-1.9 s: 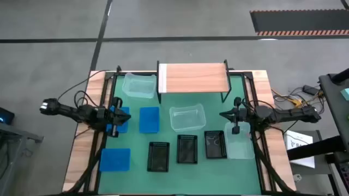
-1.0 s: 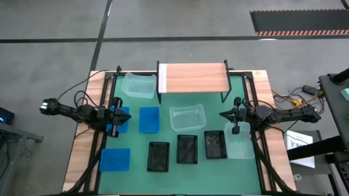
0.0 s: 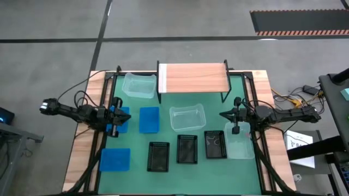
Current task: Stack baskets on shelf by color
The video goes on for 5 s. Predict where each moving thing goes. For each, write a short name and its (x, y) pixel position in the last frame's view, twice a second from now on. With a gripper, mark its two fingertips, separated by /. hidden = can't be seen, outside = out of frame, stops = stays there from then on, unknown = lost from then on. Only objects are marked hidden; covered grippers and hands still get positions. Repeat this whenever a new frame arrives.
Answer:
robot's left gripper: (134, 118)/(134, 118) (134, 118)/(134, 118) (134, 118)/(134, 118) (134, 118)/(134, 118) (134, 118)/(134, 118) (130, 115)/(130, 115) (133, 115)/(133, 115) (148, 118)/(148, 118) (164, 122)/(164, 122) (170, 122)/(170, 122) (154, 127)/(154, 127)
robot's right gripper: (219, 115)/(219, 115) (219, 115)/(219, 115) (219, 115)/(219, 115) (219, 115)/(219, 115) (219, 115)/(219, 115) (219, 114)/(219, 114) (220, 112)/(220, 112) (223, 111)/(223, 111) (227, 111)/(227, 111) (231, 115)/(231, 115) (227, 117)/(227, 117)

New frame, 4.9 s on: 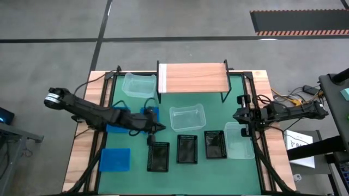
blue plastic basket: (149, 120) (149, 120) (149, 120) (159, 118) (169, 116) (177, 101) (179, 77) (176, 73) stops
robot's left gripper: (164, 127)/(164, 127) (145, 127)/(146, 129) (146, 127)/(146, 133) (148, 130)/(147, 134) (156, 132)/(156, 133) (175, 114)/(175, 114) (175, 85)/(175, 85) (173, 84)/(173, 84) (174, 82)/(174, 85) (195, 76)/(196, 79) (193, 74)/(194, 77)
robot's right gripper: (227, 117)/(227, 117) (227, 118)/(227, 118) (226, 118)/(226, 118) (226, 118)/(226, 118) (225, 118)/(225, 118) (225, 118)/(225, 118) (225, 119)/(225, 119) (224, 119)/(224, 119) (224, 119)/(224, 119) (224, 119)/(224, 119) (217, 111)/(217, 111)

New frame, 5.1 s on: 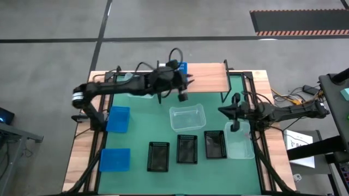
clear plastic basket: (188, 118) (188, 118) (188, 118) (188, 118) (188, 118) (188, 118) (188, 118) (190, 118) (190, 120) (190, 123) (194, 106)
robot's left gripper: (191, 77)/(192, 80) (170, 92)/(170, 96) (157, 92)/(158, 96) (157, 93)/(158, 96) (158, 95)/(159, 98) stops
robot's right gripper: (215, 110)/(215, 110) (205, 96)/(205, 96) (195, 81)/(195, 81) (185, 75)/(185, 75) (196, 87)/(196, 87) (203, 118)/(202, 116) (208, 117)/(204, 114) (207, 117)/(205, 116) (204, 119)/(204, 119) (201, 129)/(201, 129) (204, 124)/(204, 124)

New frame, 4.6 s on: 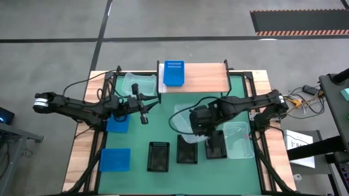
clear plastic basket: (190, 123) (194, 102) (198, 81) (207, 71) (206, 72) (204, 73) (204, 73) (204, 73) (203, 73) (200, 73) (198, 72)
robot's right gripper: (201, 133)/(201, 133) (204, 119)/(204, 119) (204, 95)/(204, 95) (210, 84)/(210, 84) (205, 86)/(205, 86) (203, 87)/(203, 84) (206, 83)/(207, 79) (222, 70)/(223, 70) (217, 70)/(217, 70) (221, 72)/(221, 72) (212, 70)/(212, 70)

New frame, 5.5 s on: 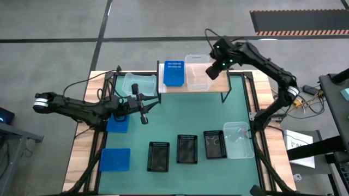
black plastic basket: (187, 149) (187, 149) (187, 149) (187, 149) (187, 149) (187, 149) (187, 149) (187, 147) (187, 146) (197, 127) (212, 94)
robot's left gripper: (158, 97)/(159, 100) (162, 102)/(162, 106) (163, 122)/(163, 126) (168, 140)/(167, 144) (170, 154)/(169, 157) (169, 153)/(168, 157) (169, 153)/(168, 157) (170, 153)/(168, 157) (170, 153)/(169, 157) (168, 150)/(167, 154) (165, 144)/(165, 148)
robot's right gripper: (213, 68)/(213, 68) (208, 95)/(208, 95) (203, 129)/(203, 129) (197, 159)/(197, 159) (188, 173)/(188, 173) (185, 168)/(184, 162) (184, 165)/(183, 159) (184, 162)/(184, 162) (189, 161)/(189, 161) (198, 149)/(198, 149) (210, 110)/(210, 110)

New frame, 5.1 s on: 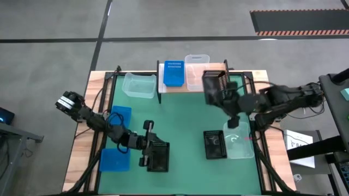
black plastic basket: (215, 88) (225, 75) (222, 70) (221, 71) (220, 72) stops
robot's left gripper: (166, 143)/(165, 147) (168, 128)/(168, 132) (169, 127)/(169, 131) (169, 127)/(169, 131) (169, 127)/(169, 131) (169, 127)/(169, 131) (170, 127)/(170, 131) (171, 126)/(171, 129) (172, 126)/(172, 130) (172, 123)/(172, 126) (164, 110)/(166, 112)
robot's right gripper: (214, 104)/(214, 104) (220, 90)/(220, 90) (219, 81)/(219, 81) (218, 79)/(218, 79) (216, 81)/(216, 81) (217, 85)/(217, 82) (216, 85)/(217, 80) (210, 100)/(209, 96) (207, 116)/(205, 111) (206, 121)/(205, 118) (207, 122)/(206, 120)

